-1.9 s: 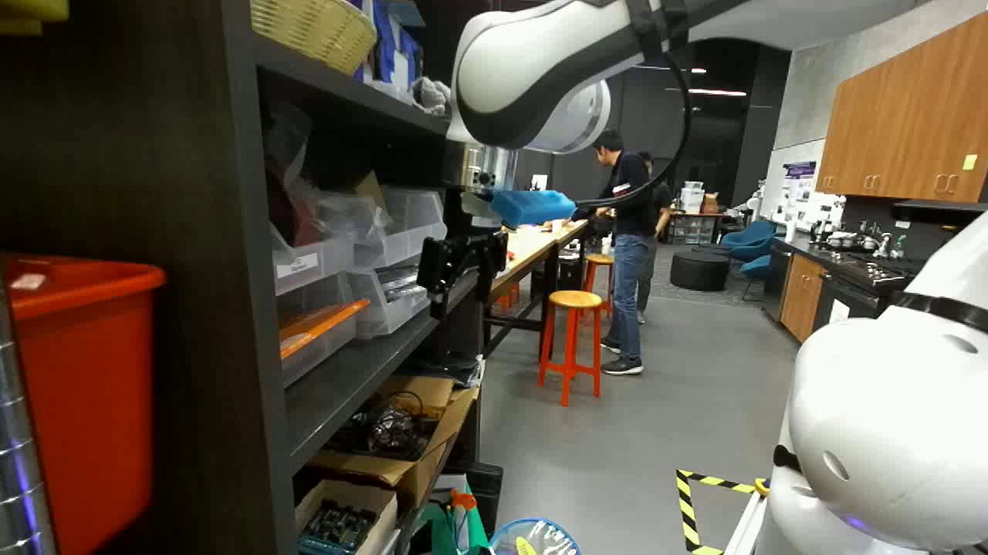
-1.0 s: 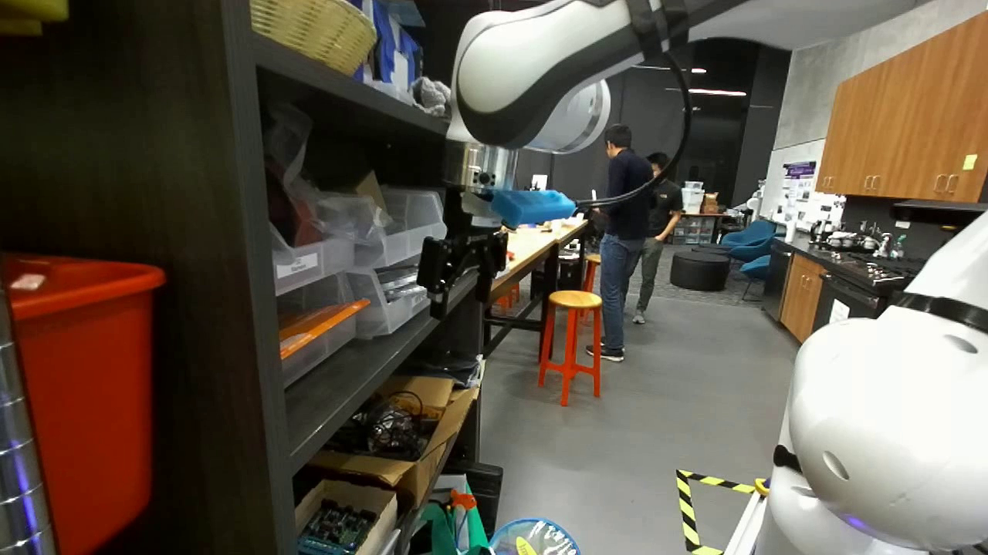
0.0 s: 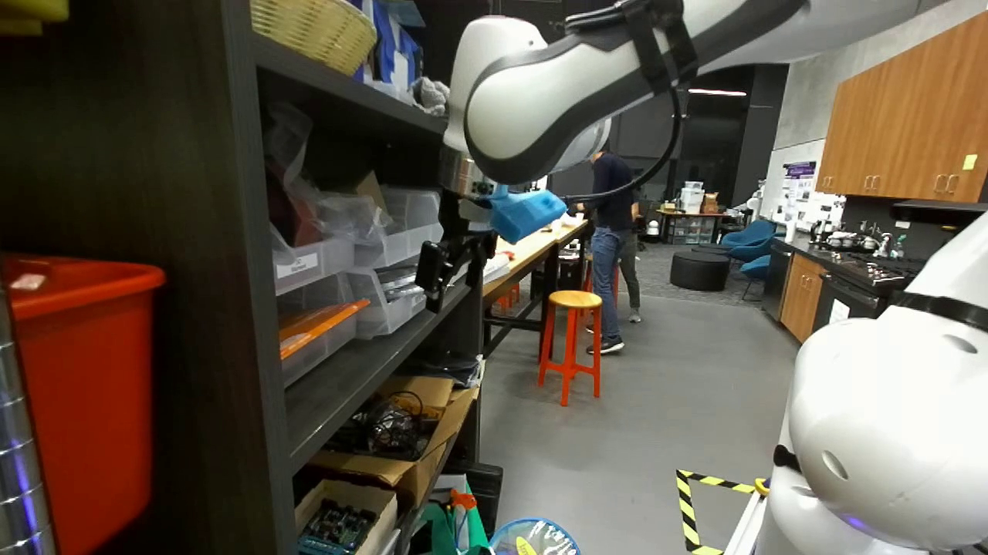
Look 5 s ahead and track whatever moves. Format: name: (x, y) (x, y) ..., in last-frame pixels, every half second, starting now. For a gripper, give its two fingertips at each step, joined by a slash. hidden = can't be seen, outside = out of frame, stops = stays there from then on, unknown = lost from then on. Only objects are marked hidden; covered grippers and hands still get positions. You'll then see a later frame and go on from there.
gripper: (469, 289)/(434, 311) (463, 276)/(434, 300) (480, 243)/(459, 267) (473, 154)/(450, 182) (438, 78)/(402, 112) (433, 73)/(389, 106) (420, 73)/(378, 100) (422, 2)/(376, 14) outside outside outside

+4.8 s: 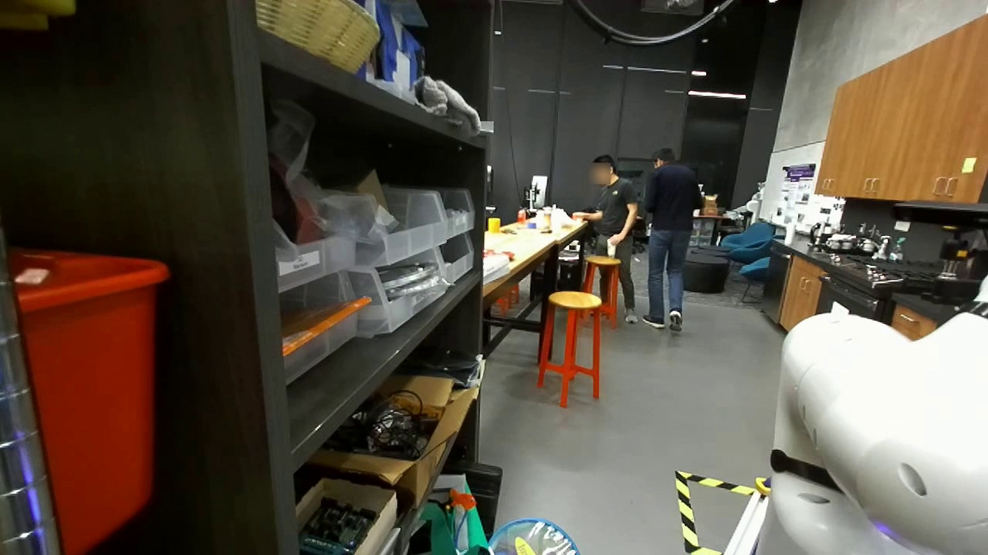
gripper: outside outside outside outside outside outside outside outside (377, 2)/outside (359, 9)/outside (348, 2)/outside

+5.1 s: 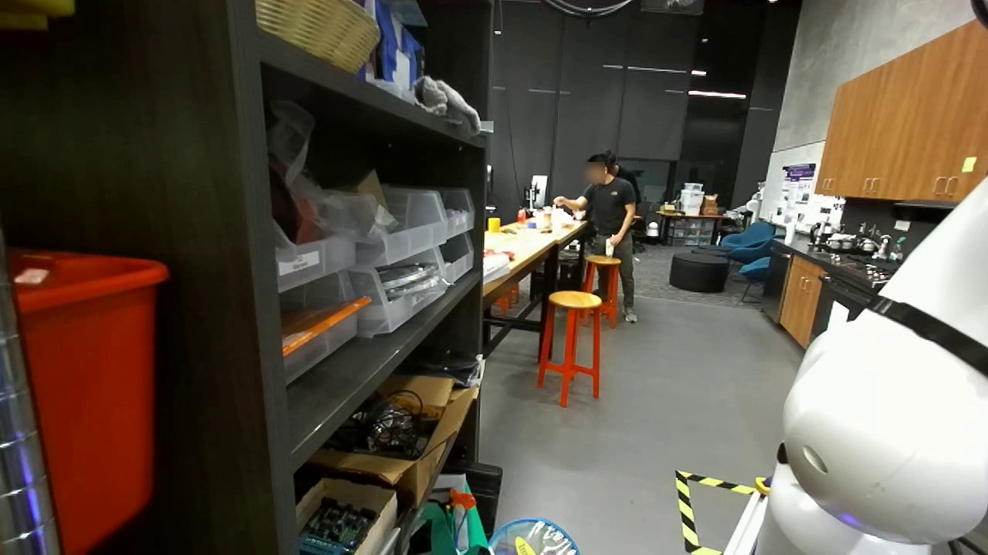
purple block: hidden hidden hidden (442, 32) (453, 92) (464, 152) (452, 182) (439, 191) (429, 190) (423, 185) (418, 181)
gripper: (347, 0)/outside outside outside (462, 49)/(448, 42) (485, 120)/(473, 117) (481, 162)/(469, 161) (469, 189)/(456, 187) (453, 199)/(440, 196) (444, 200)/(431, 196) (434, 201)/(422, 195) (429, 199)/(418, 190)

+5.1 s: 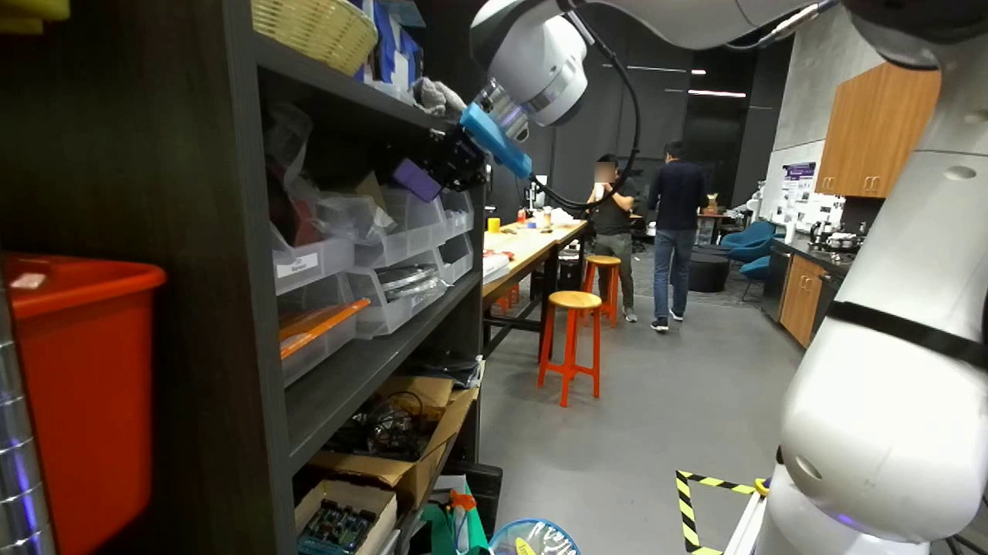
purple block: (417, 180) (415, 181) (412, 182) (406, 186) (401, 187) (404, 187) (408, 188) (402, 202) (396, 228) (395, 236) (395, 236)
gripper: (429, 198)/(418, 190) (425, 200)/(414, 191) (423, 203)/(413, 193) (417, 207)/(407, 197) (411, 206)/(401, 196) (413, 206)/(404, 197) (419, 207)/(409, 198) (418, 209)/(408, 200) (425, 215)/(402, 192) (433, 216)/(402, 184) (453, 217)/(423, 184)

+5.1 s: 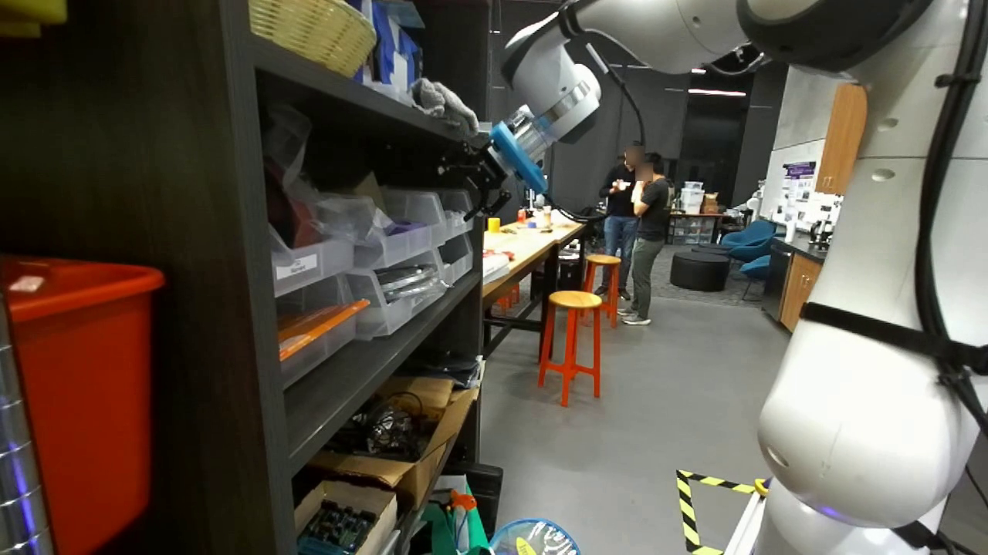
gripper: (462, 219)/(432, 187) (498, 204)/(470, 170) (524, 143)/(491, 110) (514, 75)/(473, 54) (495, 72)/(451, 64) (494, 60)/(450, 54) (480, 49)/(443, 49) (469, 45)/(438, 50) (470, 32)/(438, 42) (466, 40)/(436, 50) (456, 50)/(431, 58)

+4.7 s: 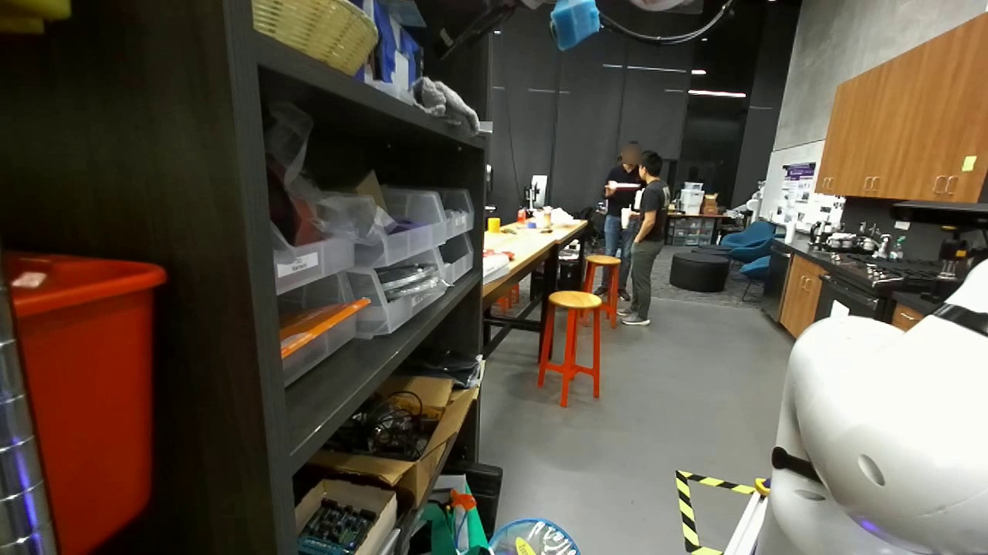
gripper: (463, 46)/(435, 55) (451, 53)/(428, 57) (436, 53)/(415, 55) (409, 18)/(391, 22) (383, 2)/(373, 4) outside outside outside outside outside outside

